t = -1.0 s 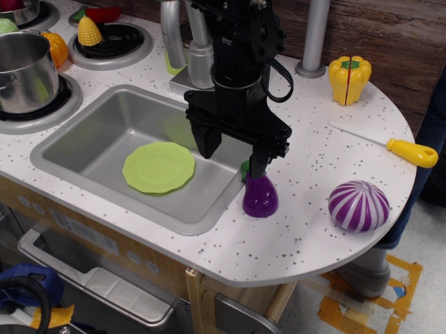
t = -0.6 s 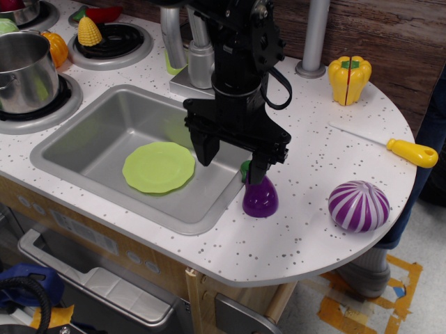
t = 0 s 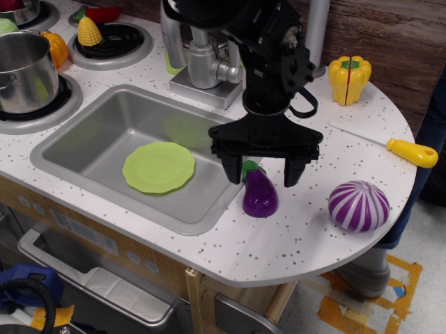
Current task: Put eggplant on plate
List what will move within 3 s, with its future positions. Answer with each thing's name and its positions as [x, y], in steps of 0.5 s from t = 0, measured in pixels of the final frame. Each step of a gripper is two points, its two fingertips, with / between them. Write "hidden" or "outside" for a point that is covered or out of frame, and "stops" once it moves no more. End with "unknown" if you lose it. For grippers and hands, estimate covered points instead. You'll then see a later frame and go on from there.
purple toy eggplant: [259, 191] [259, 191] [258, 191] [256, 189] [242, 193] [208, 141] [179, 127]
black robot gripper: [235, 183]/[289, 186] [232, 190]/[286, 189] [229, 196]/[280, 195] [231, 199]/[278, 199] [219, 202]/[262, 207] [186, 148]/[226, 156] [160, 132]/[197, 141]

